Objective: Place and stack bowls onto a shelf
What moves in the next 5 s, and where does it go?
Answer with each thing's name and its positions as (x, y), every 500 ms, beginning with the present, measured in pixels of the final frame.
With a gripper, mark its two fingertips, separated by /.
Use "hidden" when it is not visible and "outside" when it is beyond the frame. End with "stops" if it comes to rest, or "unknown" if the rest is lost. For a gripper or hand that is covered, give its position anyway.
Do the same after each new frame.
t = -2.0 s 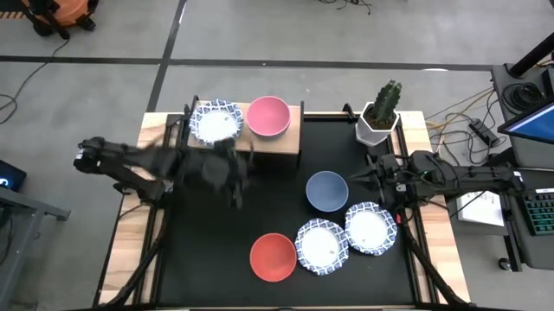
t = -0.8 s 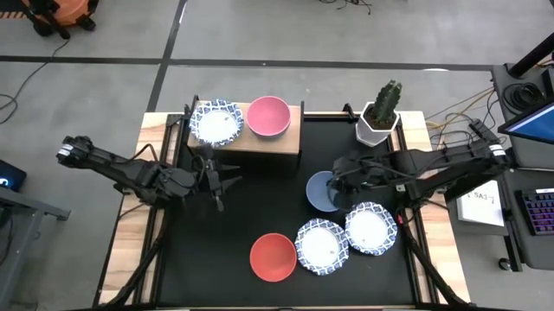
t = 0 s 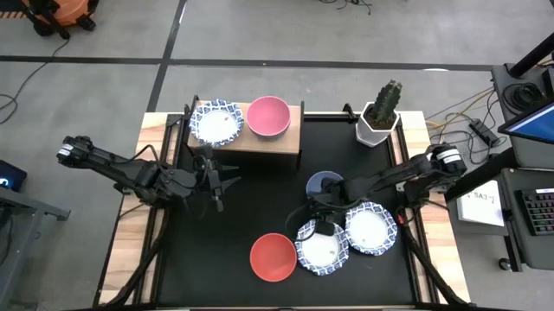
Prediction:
blue bowl: (327, 191) (314, 176) (300, 143) (285, 105) (275, 106) (269, 115) stops
left gripper: (240, 167)/(241, 177) (240, 167)/(241, 177) (239, 164)/(242, 174) (239, 160)/(242, 170) (239, 160)/(242, 170) (239, 160)/(242, 170) (239, 160)/(242, 170) (239, 160)/(242, 170) (239, 160)/(242, 170) (244, 188)/(244, 199) (250, 216)/(246, 228)
right gripper: (325, 183)/(330, 192) (322, 177)/(326, 183) (307, 156)/(310, 160) (281, 127)/(283, 131) (271, 122)/(271, 128) (271, 122)/(270, 129) (274, 121)/(274, 125) (279, 117)/(279, 121) (283, 113)/(285, 117) (300, 146)/(304, 152) (316, 179)/(323, 187)

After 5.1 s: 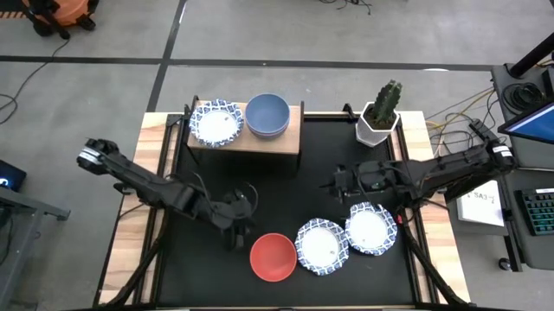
blue-and-white patterned dish: (321, 246) (321, 246) (321, 246) (312, 231) (301, 212) (288, 201) (275, 193) (236, 146) (216, 122) (212, 114) (211, 110)
left gripper: (251, 221)/(247, 233) (257, 233)/(249, 247) (257, 237)/(251, 250) (268, 225)/(264, 237) (281, 210)/(279, 219) (272, 194)/(270, 201) (257, 178)/(256, 183) (215, 133)/(213, 136) (194, 115)/(193, 119) stops
right gripper: (319, 186)/(326, 194) (323, 204)/(329, 216) (327, 216)/(331, 224) (320, 207)/(324, 213) (312, 192)/(314, 197) (309, 178)/(311, 187) (308, 164)/(309, 179) (306, 165)/(307, 183) (295, 166)/(301, 182) stops

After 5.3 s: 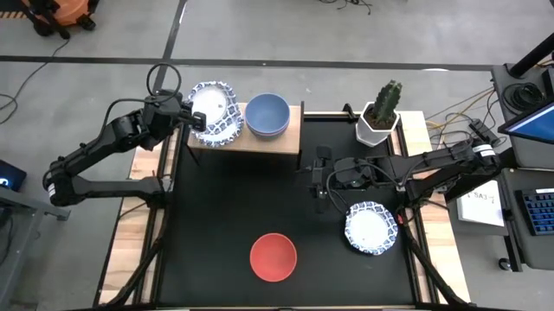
red bowl: (273, 257) (273, 257) (273, 257) (273, 257) (273, 257) (273, 257) (273, 257) (273, 257) (273, 257) (273, 257) (279, 246)
blue-and-white patterned dish: (211, 107) (213, 112) (215, 116) (216, 117) stops
left gripper: (196, 117)/(194, 121) (199, 119)/(197, 123) (199, 119)/(197, 123) (213, 118)/(203, 124) (226, 118)/(212, 127) (226, 148)/(219, 159) (236, 194)/(234, 203) (247, 220)/(247, 227) (248, 213)/(248, 219) (248, 209)/(247, 217) (245, 207)/(243, 216)
right gripper: (294, 171)/(303, 187) (295, 172)/(303, 187) (296, 172)/(304, 187) (297, 173)/(304, 188) (298, 174)/(305, 189) (300, 178)/(307, 193) (301, 184)/(309, 198) (292, 198)/(302, 209) (277, 227)/(289, 235) (276, 238)/(281, 232) (278, 227)/(283, 221)

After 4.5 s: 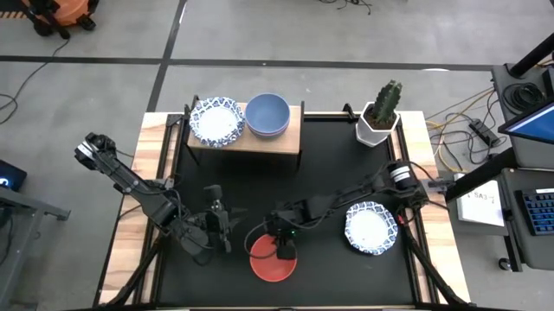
red bowl: (273, 257) (279, 246) (267, 154) (267, 127) (267, 110) stops
left gripper: (248, 209)/(247, 217) (245, 207)/(243, 216) (242, 200)/(243, 206) (242, 196)/(243, 203) (241, 195)/(243, 201) (241, 197)/(243, 203) (243, 201)/(245, 208) (250, 208)/(253, 213) (253, 211)/(256, 217) (256, 213)/(258, 219) (258, 212)/(261, 218)
right gripper: (276, 238)/(281, 232) (278, 227)/(283, 221) (279, 139)/(285, 134) (281, 114)/(287, 110) (282, 97)/(288, 94) (280, 98)/(288, 95) (278, 103)/(287, 104) (266, 109)/(279, 119) (271, 110)/(279, 117) (282, 121)/(287, 125) (320, 172)/(327, 177)

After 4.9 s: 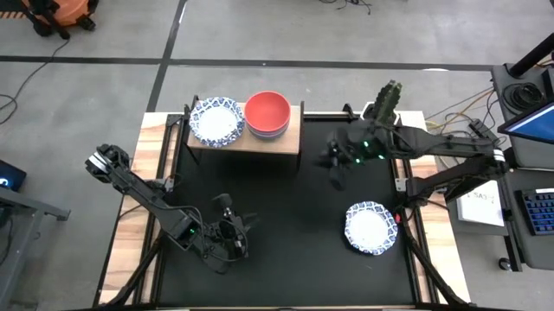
blue-and-white patterned dish: (370, 228) (370, 228) (370, 228) (370, 228) (363, 228) (323, 228) (292, 236) (290, 233) (276, 213) (262, 190) (245, 163)
left gripper: (256, 213)/(260, 219) (264, 207)/(265, 213) (268, 199)/(268, 204) (269, 192)/(268, 199) (268, 196)/(267, 204) (260, 218)/(259, 233) (276, 228)/(274, 241) (279, 232)/(278, 237) (259, 216)/(258, 221) (243, 196)/(243, 201) (235, 169)/(234, 174)
right gripper: (314, 162)/(321, 167) (344, 211)/(351, 219) (344, 220)/(355, 228) (342, 226)/(355, 231) (343, 230)/(348, 233) (319, 232)/(323, 236) (305, 236)/(306, 241) (304, 236)/(306, 242) (305, 228)/(312, 240) (308, 221)/(316, 238) (310, 217)/(317, 234)

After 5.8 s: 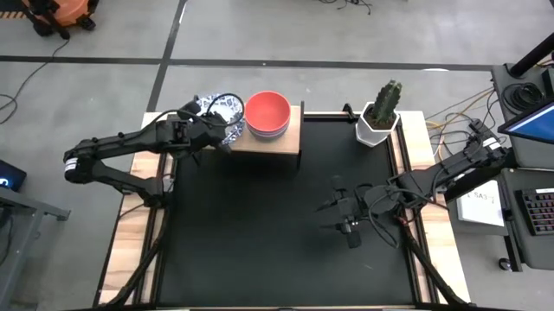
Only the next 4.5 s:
left gripper: (221, 126)/(219, 131) (228, 135)/(225, 147) (233, 164)/(232, 178) (228, 172)/(228, 181) (221, 166)/(220, 171) (219, 170)/(219, 173) (219, 171)/(219, 174) (220, 166)/(219, 168) stops
right gripper: (315, 210)/(319, 227) (315, 211)/(319, 228) (323, 193)/(328, 209) (337, 178)/(345, 191) (356, 171)/(359, 179) (356, 177)/(358, 182) (352, 183)/(353, 187) (351, 177)/(351, 181) stops

